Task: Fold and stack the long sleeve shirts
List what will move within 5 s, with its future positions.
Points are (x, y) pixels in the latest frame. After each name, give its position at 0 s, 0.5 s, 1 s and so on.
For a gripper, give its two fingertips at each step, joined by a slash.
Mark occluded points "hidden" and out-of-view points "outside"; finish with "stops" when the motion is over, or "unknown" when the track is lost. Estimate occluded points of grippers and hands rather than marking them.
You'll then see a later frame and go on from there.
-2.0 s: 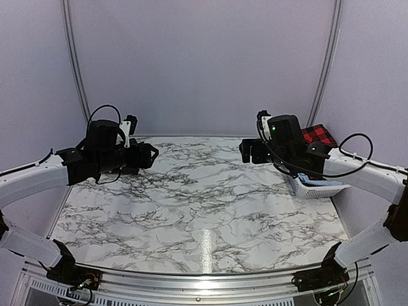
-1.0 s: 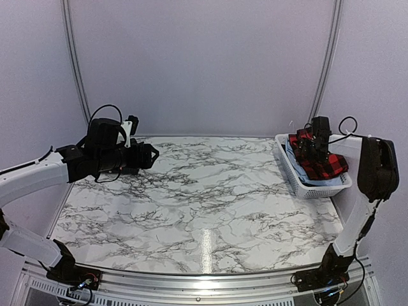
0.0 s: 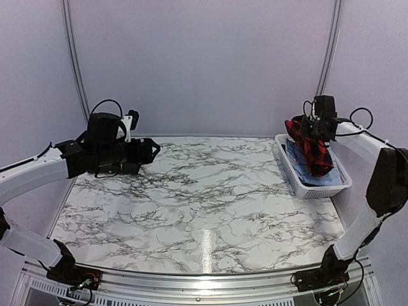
red and black plaid shirt: (310, 145) (260, 127) (204, 201) (192, 222) (192, 222) (192, 222) (193, 219) (194, 206) (195, 198) (198, 189) (198, 189)
robot's left gripper: (137, 148)/(159, 148) (138, 146)/(160, 147) (142, 158)/(163, 159) (144, 196)/(162, 197) (154, 234)/(171, 238) (169, 227)/(169, 227) (172, 209)/(172, 209) (179, 171)/(179, 171) (184, 148)/(189, 147) (161, 160)/(178, 156) (165, 183)/(182, 182)
robot's right gripper: (306, 129)/(306, 129) (265, 99)/(265, 99) (198, 190)/(210, 182) (194, 235)/(204, 219) (198, 249)/(206, 237) (201, 234)/(201, 234) (202, 212)/(202, 212) (211, 169)/(211, 169) (220, 148)/(221, 148) (216, 152)/(232, 148) (214, 194)/(231, 186)

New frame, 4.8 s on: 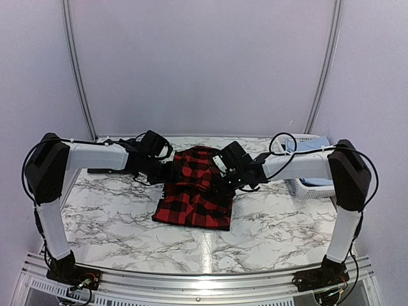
red and black plaid shirt: (198, 189) (198, 189) (197, 189) (196, 199) (194, 216) (193, 217) (191, 218) (186, 218) (184, 218) (183, 216) (186, 208)
robot's left gripper: (166, 180)/(183, 178) (165, 183)/(179, 183) (175, 179)/(175, 179) (173, 225)/(173, 225) (145, 262)/(153, 265) (172, 203)/(188, 204) (188, 206)/(190, 206) (175, 184)/(175, 184) (171, 177)/(171, 177) (170, 173)/(170, 173) (118, 110)/(118, 110)
robot's right gripper: (213, 189)/(229, 181) (218, 195)/(232, 189) (225, 191)/(225, 191) (220, 194)/(221, 193) (207, 201)/(221, 194) (206, 208)/(223, 200) (210, 212)/(226, 204) (193, 212)/(211, 200) (194, 209)/(213, 197) (204, 202)/(205, 202) (263, 135)/(263, 135)

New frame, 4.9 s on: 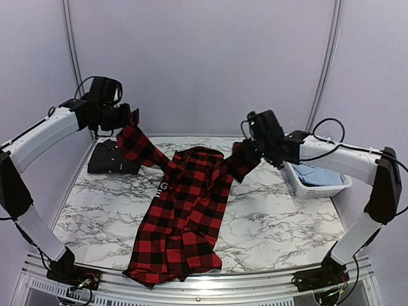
red and black plaid shirt: (186, 209) (191, 199) stops
robot's left gripper: (127, 119)/(127, 119) (88, 93)/(88, 93) (91, 115)/(103, 109) (122, 153)/(141, 149) (164, 217)/(181, 222) (175, 237)/(183, 240) (168, 231)/(173, 233) (175, 234)/(180, 236) (167, 233)/(167, 233) (170, 236)/(174, 237) (171, 239)/(177, 240)
robot's right gripper: (252, 146)/(252, 146) (290, 117)/(290, 117) (268, 124)/(284, 122) (232, 171)/(250, 164) (217, 219)/(231, 210) (221, 226)/(235, 218) (218, 234)/(231, 224) (217, 240)/(231, 229) (214, 243)/(228, 231) (214, 246)/(224, 236) (222, 235)/(222, 235)

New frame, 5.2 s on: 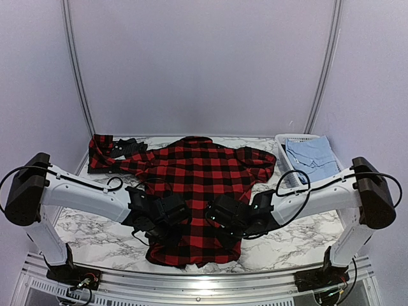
red and black plaid shirt: (193, 198) (193, 198) (193, 198) (193, 198) (193, 198) (192, 199) (191, 203) (192, 206) stops
robot's left gripper: (171, 239)/(178, 241) (175, 239)/(184, 241) (179, 238)/(181, 239) (177, 237)/(177, 237) (167, 234)/(167, 234) (131, 236)/(131, 236) (111, 251)/(111, 251) (106, 254)/(110, 251) (91, 235)/(112, 220) (101, 176)/(126, 168) (99, 150)/(118, 139)
robot's right gripper: (223, 234)/(223, 234) (223, 233)/(223, 233) (218, 236)/(222, 234) (213, 244)/(221, 238) (217, 242)/(220, 240) (225, 234)/(225, 234) (264, 241)/(264, 241) (265, 256)/(269, 255) (255, 231)/(281, 223) (249, 185)/(277, 181) (238, 169)/(263, 167)

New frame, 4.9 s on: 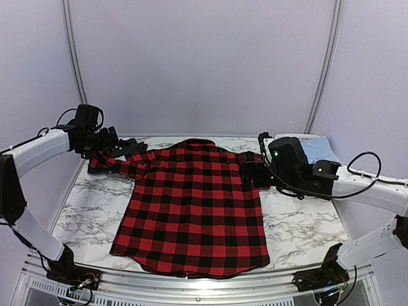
robot's left gripper: (98, 150)/(118, 140) (96, 149)/(113, 139) (88, 135)/(101, 125) (89, 145)/(96, 139) (100, 145)/(100, 145) (155, 163)/(155, 163) (165, 190)/(165, 190) (173, 169)/(173, 169) (163, 201)/(163, 201) stops
robot's right gripper: (239, 170)/(264, 168) (234, 168)/(258, 166) (235, 173)/(258, 171) (237, 176)/(260, 174) (236, 178)/(258, 176) (231, 184)/(254, 182) (217, 188)/(238, 185) (218, 181)/(239, 177) (198, 199)/(217, 192) (189, 204)/(201, 199) (188, 201)/(196, 199)

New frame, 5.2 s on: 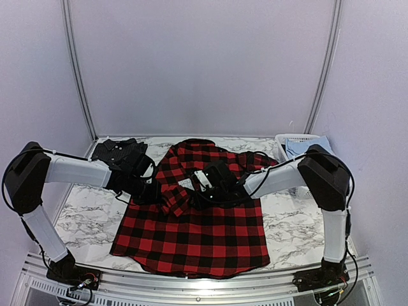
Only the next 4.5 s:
red and black plaid shirt: (196, 212) (196, 212) (196, 212) (196, 212) (196, 212) (196, 212) (196, 212) (197, 211) (203, 208) (210, 203)
robot's left gripper: (163, 201)/(163, 201) (163, 200)/(163, 200) (163, 198)/(165, 198) (156, 195)/(166, 193) (133, 219)/(145, 215) (120, 241)/(132, 239) (108, 247)/(117, 245) (115, 249)/(118, 248) (140, 233)/(140, 233) (176, 233)/(176, 233)
robot's right gripper: (189, 203)/(195, 201) (190, 202)/(190, 202) (190, 195)/(190, 195) (193, 188)/(193, 188) (195, 176)/(195, 176) (198, 171)/(198, 171) (200, 168)/(200, 168) (200, 162)/(200, 162) (215, 129)/(215, 129) (245, 107)/(245, 107)

